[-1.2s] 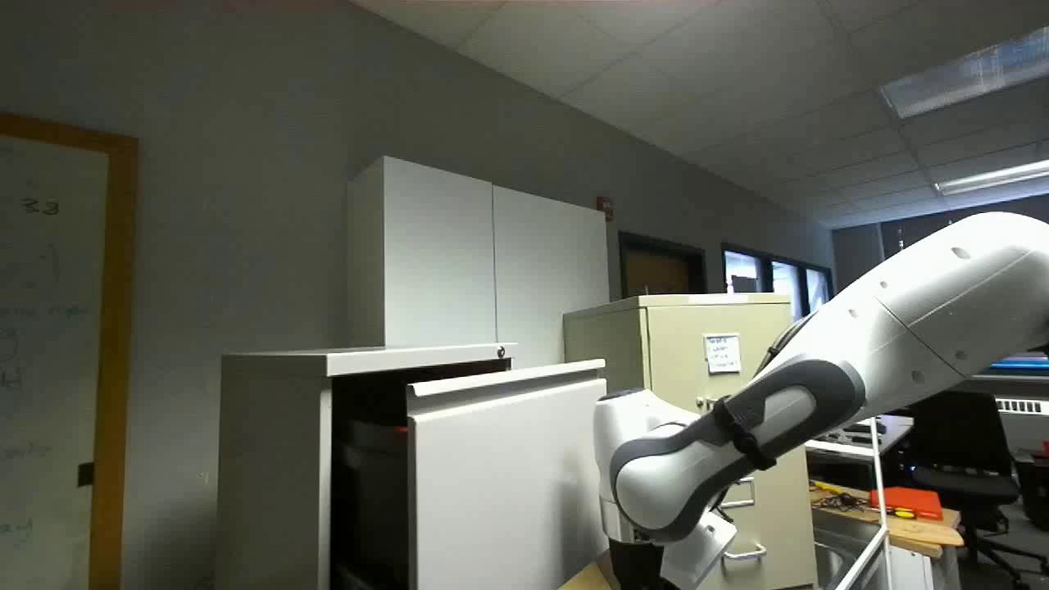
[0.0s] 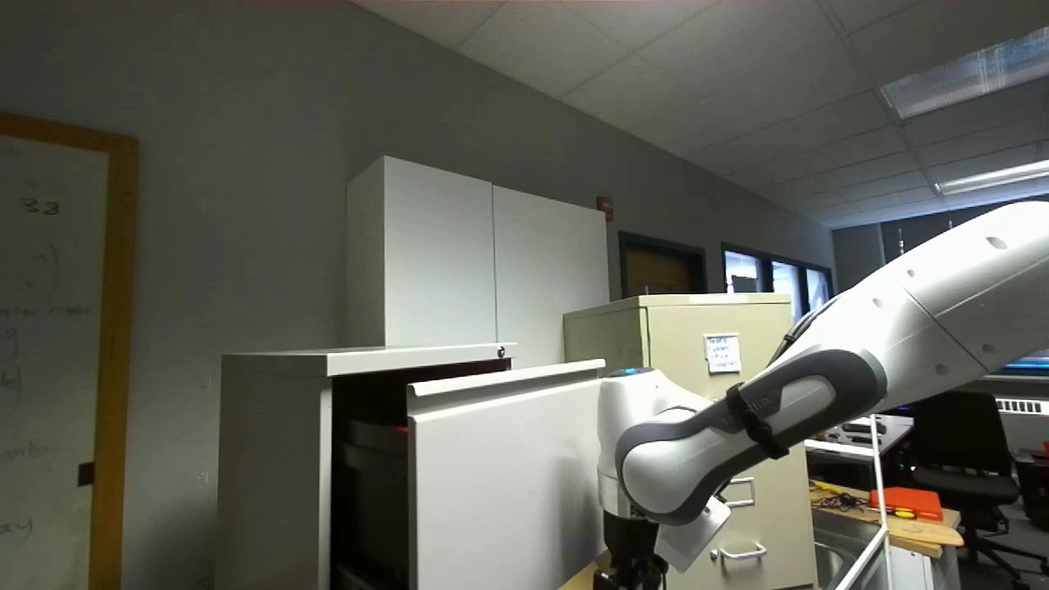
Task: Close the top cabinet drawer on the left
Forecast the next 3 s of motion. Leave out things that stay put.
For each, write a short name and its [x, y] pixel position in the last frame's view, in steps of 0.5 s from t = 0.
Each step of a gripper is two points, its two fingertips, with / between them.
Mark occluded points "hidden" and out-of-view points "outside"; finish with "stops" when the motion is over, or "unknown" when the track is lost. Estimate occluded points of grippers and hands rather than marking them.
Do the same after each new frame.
gripper: outside [628, 552]/[607, 571] [601, 503]/[601, 503] [564, 439]/[564, 439] [548, 389]/[547, 389] [537, 401]/[536, 401] [512, 402]/[512, 402]

